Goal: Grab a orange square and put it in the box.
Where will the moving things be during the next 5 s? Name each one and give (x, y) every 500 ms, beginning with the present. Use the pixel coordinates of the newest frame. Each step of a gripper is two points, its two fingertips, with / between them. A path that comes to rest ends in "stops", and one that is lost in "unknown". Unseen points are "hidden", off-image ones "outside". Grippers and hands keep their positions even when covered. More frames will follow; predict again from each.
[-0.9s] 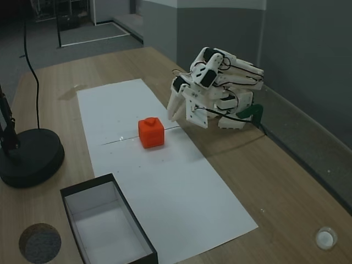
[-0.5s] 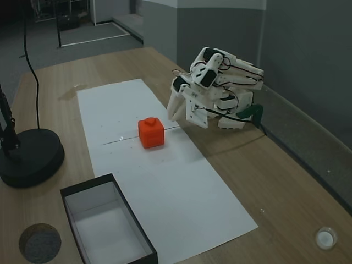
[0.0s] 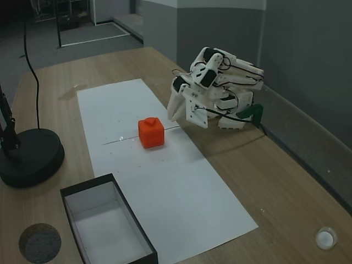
orange cube: (151, 133) (151, 133) (151, 133) (151, 133) (151, 133) (151, 133) (151, 133) (152, 133) (149, 135) (114, 139) (100, 161)
white robot gripper: (169, 119)/(172, 121) (169, 119)/(172, 121) (169, 119)/(172, 121) (167, 117)/(170, 120) (150, 96)/(163, 112) (135, 101)/(160, 113) (132, 120)/(162, 119) (141, 130)/(165, 124) (140, 131)/(159, 126) (107, 131)/(129, 129) (93, 152)/(117, 149)

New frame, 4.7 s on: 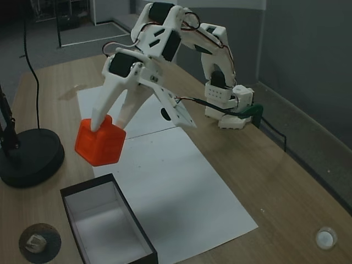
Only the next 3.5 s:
orange cube: (100, 141) (100, 175) (102, 201) (107, 216) (112, 231) (114, 237) stops
white robot gripper: (93, 130)/(117, 130) (93, 166)/(116, 162) (106, 162)/(125, 157) (136, 97)/(147, 97) (166, 33)/(170, 36) (173, 27)/(175, 32) (166, 61)/(168, 65) (158, 95)/(160, 98)

